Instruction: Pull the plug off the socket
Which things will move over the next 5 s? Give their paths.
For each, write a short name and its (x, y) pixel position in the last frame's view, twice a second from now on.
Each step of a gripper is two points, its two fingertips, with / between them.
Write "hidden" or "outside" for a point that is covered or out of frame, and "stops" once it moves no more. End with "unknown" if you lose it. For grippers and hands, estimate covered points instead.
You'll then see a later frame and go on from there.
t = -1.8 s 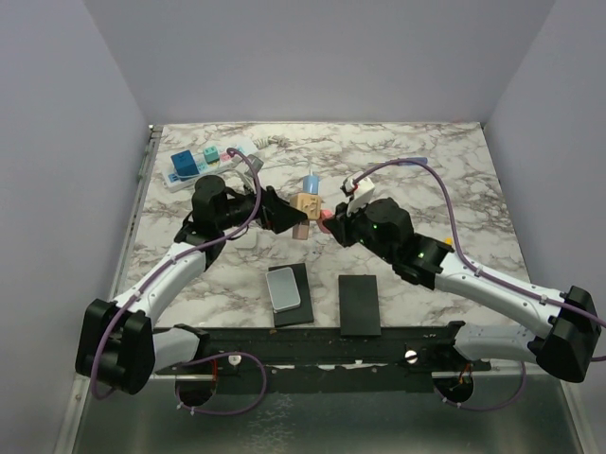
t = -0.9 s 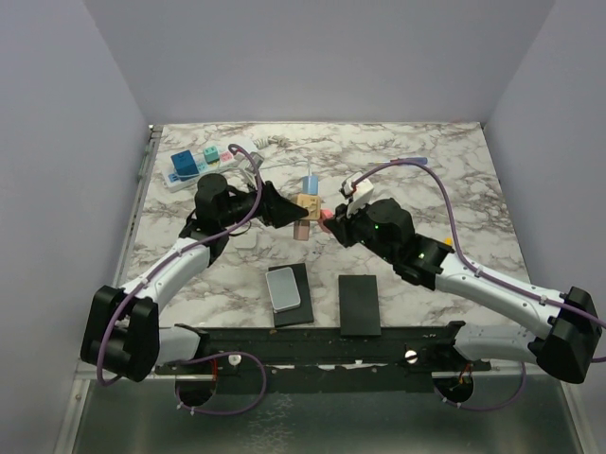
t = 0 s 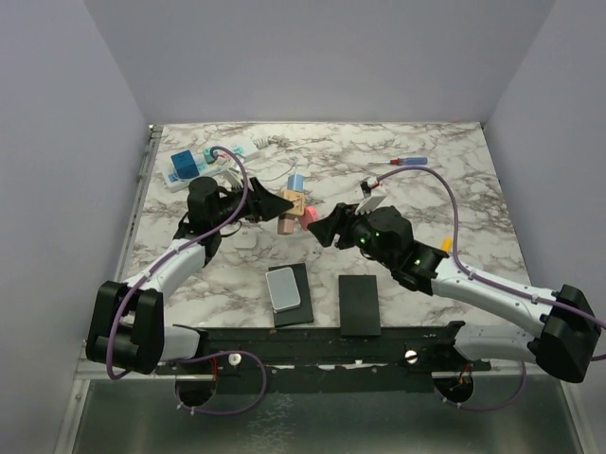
beige cube socket: (293, 202) (291, 201) (291, 201) (292, 203) (292, 203) (293, 204) (296, 209) (297, 214) (295, 221) stops
pink plug: (308, 218) (308, 217) (308, 217) (308, 219) (309, 218) (310, 220) (312, 225) (311, 231) (310, 237) stops
light blue plug: (295, 183) (294, 182) (294, 182) (295, 184) (295, 184) (297, 185) (302, 190) (305, 196) (304, 203) stops
brownish pink plug: (286, 225) (284, 223) (284, 223) (284, 226) (283, 225) (283, 227) (285, 230) (285, 234) (283, 240) stops
robot's left gripper: (282, 202)/(292, 202) (281, 201)/(291, 201) (281, 202)/(291, 201) (283, 203)/(292, 204) (282, 203)/(291, 203) (282, 203)/(291, 203) (286, 208)/(295, 209) (287, 212)/(295, 212) (286, 219)/(294, 219) stops
robot's right gripper: (309, 224)/(326, 222) (300, 234)/(310, 234) (306, 228)/(314, 229) (316, 218)/(325, 219) (322, 219)/(332, 219) (313, 229)/(327, 229) (311, 232)/(326, 225) (308, 233)/(314, 228) (312, 237)/(315, 234) (308, 247)/(311, 243) (309, 246)/(313, 242)

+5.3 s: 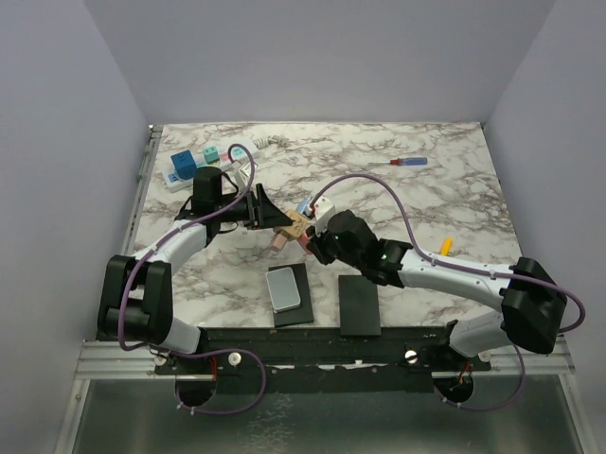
beige cube socket: (294, 224) (294, 225) (292, 226) (291, 226) (282, 218) (273, 203) (267, 193) stops
pink plug: (307, 241) (306, 242) (303, 244) (303, 245) (309, 240) (316, 232) (312, 230) (291, 233) (273, 237) stops
light blue plug: (304, 207) (304, 208) (305, 210) (304, 211) (294, 203) (281, 186) (273, 175) stops
brownish pink plug: (278, 241) (277, 241) (274, 241) (273, 241) (268, 234) (260, 221) (255, 213) stops
robot's left gripper: (284, 221)/(291, 220) (282, 221)/(289, 219) (281, 223)/(288, 221) (280, 223)/(287, 220) (270, 214)/(278, 212) (268, 212)/(277, 209) (254, 188)/(264, 188) stops
robot's right gripper: (309, 243)/(313, 240) (306, 246)/(310, 242) (304, 250)/(307, 246) (305, 248)/(308, 244) (315, 240)/(318, 237) (314, 239)/(318, 236) (313, 233)/(316, 232) (289, 232)/(293, 232) (274, 238)/(278, 238) (270, 237)/(279, 236) (271, 239)/(287, 237)

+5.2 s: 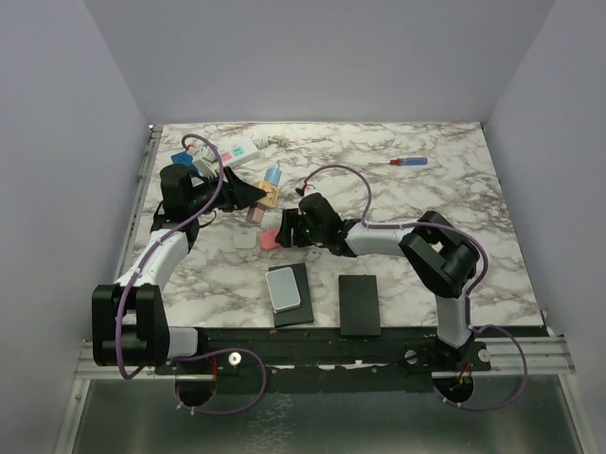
beige cube socket: (267, 194) (272, 199) (295, 210) (303, 211) (307, 213) (311, 218) (312, 220) (311, 221) stops
light blue plug: (273, 176) (278, 180) (308, 194) (317, 194) (324, 196) (329, 200) (328, 201) (327, 201) (325, 201) stops
brownish pink plug: (255, 214) (259, 218) (279, 230) (286, 232) (292, 236) (295, 240) (294, 242) (294, 243) stops
white power strip: (211, 165) (211, 165) (211, 165) (219, 170) (222, 173) stops
dark blue cube adapter: (185, 164) (185, 164) (185, 164) (196, 172) (201, 176) (205, 179) stops
small teal adapter: (211, 154) (211, 154) (211, 154) (219, 159) (222, 161) stops
robot's left gripper: (254, 192)/(264, 191) (260, 195)/(270, 195) (285, 204)/(294, 210) (294, 201)/(301, 211) (301, 204)/(305, 215) (307, 210)/(310, 222) (307, 210)/(309, 223) (306, 212)/(309, 225) (304, 213)/(308, 224) (302, 211)/(306, 220) (300, 212)/(303, 222)
robot's right gripper: (276, 240)/(292, 237) (298, 219)/(321, 215) (313, 210)/(328, 203) (319, 212)/(330, 202) (321, 207)/(328, 196) (321, 206)/(325, 195) (321, 204)/(322, 196) (321, 203)/(321, 197) (317, 202)/(318, 196) (316, 204)/(317, 198) (315, 207)/(318, 201)

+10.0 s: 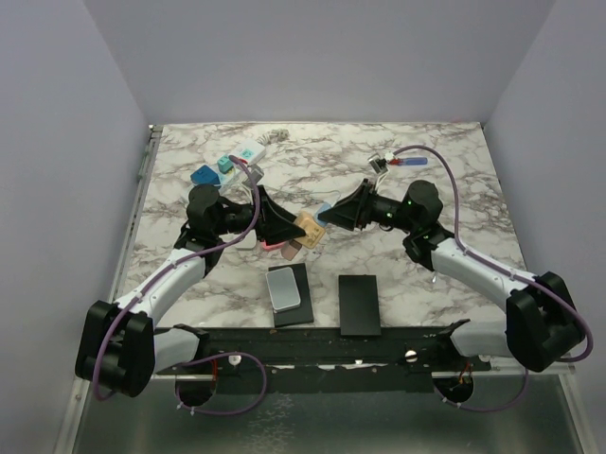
beige cube socket: (309, 229) (308, 229) (309, 229) (310, 228) (311, 228) (311, 228) (314, 226) (316, 222) (311, 218) stops
light blue plug: (324, 213) (324, 214) (324, 213) (324, 212) (325, 211) (325, 210) (325, 209) (325, 206) (316, 202) stops
brownish pink plug: (291, 250) (291, 250) (292, 250) (293, 249) (295, 249) (297, 247) (301, 245) (303, 240) (294, 234) stops
robot's left gripper: (300, 220)/(304, 229) (300, 221)/(304, 230) (301, 222)/(305, 231) (301, 221)/(306, 230) (301, 220)/(307, 228) (299, 220)/(305, 227) (301, 222)/(301, 222) (294, 200)/(309, 218) (291, 196)/(318, 213) (294, 205)/(320, 222) (298, 212)/(314, 222)
robot's right gripper: (320, 214)/(323, 210) (319, 214)/(323, 210) (317, 211)/(322, 208) (318, 210)/(321, 208) (320, 210)/(324, 207) (317, 212)/(323, 208) (318, 205)/(326, 203) (323, 198)/(333, 198) (307, 199)/(318, 198) stops

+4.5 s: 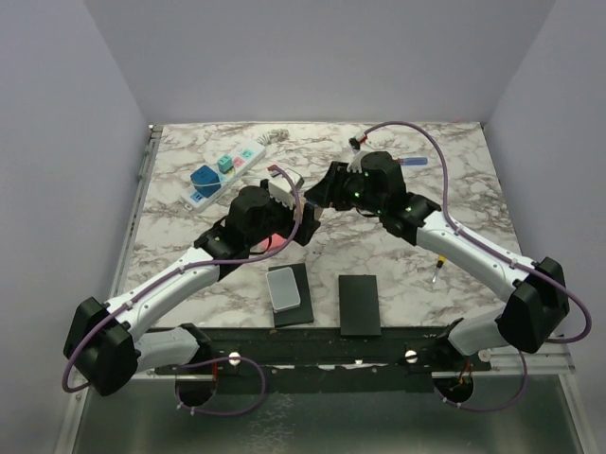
robot's left gripper: (294, 206)/(320, 223) (299, 212)/(314, 222) (299, 213)/(315, 224) (301, 213)/(315, 226) (301, 216)/(316, 227) (299, 218)/(313, 229) (299, 217)/(313, 229) (297, 219)/(310, 230) stops

